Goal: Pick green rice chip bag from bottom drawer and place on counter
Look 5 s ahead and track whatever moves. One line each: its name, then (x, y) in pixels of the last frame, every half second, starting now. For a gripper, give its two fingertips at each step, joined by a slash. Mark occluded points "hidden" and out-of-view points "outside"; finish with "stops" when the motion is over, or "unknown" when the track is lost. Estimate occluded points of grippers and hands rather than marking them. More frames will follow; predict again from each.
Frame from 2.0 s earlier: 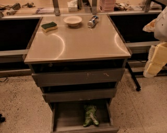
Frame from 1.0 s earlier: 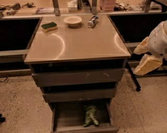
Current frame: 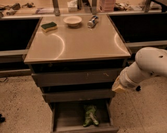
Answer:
robot gripper: (112, 87)/(112, 90) (111, 91)/(111, 94) (106, 102)/(107, 105) (101, 106)/(101, 108) (98, 112)/(99, 114) (98, 112)/(98, 114) (96, 112)/(96, 114) (96, 113)/(97, 115) (96, 113)/(96, 115) (95, 111)/(96, 117) (95, 105)/(96, 121)

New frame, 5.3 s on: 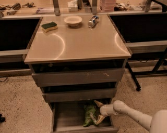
robot gripper: (94, 101)/(96, 124) (93, 101)/(94, 123) (92, 101)/(92, 123) (91, 102)/(90, 124) (91, 104)/(88, 124) (90, 106)/(89, 123) (90, 107)/(89, 123) (90, 108)/(91, 122) (89, 108)/(91, 122) (90, 107)/(92, 121) (91, 105)/(93, 119)

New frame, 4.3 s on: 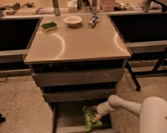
green rice chip bag: (92, 118) (92, 117) (92, 115) (92, 113) (93, 108) (94, 97) (95, 76) (95, 60) (95, 55) (96, 50) (95, 44)
robot gripper: (90, 108)/(92, 122) (90, 106)/(93, 120) (90, 103)/(93, 118) (90, 100)/(93, 116) (90, 94)/(93, 112) (91, 81)/(93, 102) (91, 57)/(94, 82) (90, 39)/(94, 68) (91, 35)/(94, 62) (93, 31)/(95, 56) (93, 27)/(93, 48)

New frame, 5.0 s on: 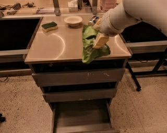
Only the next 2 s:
green rice chip bag: (95, 44) (89, 38) (87, 37) (88, 36) (88, 32)
robot gripper: (93, 27)/(93, 48) (90, 23)/(88, 41) (88, 22)/(87, 39) (89, 21)/(87, 38) (90, 18)/(87, 35)

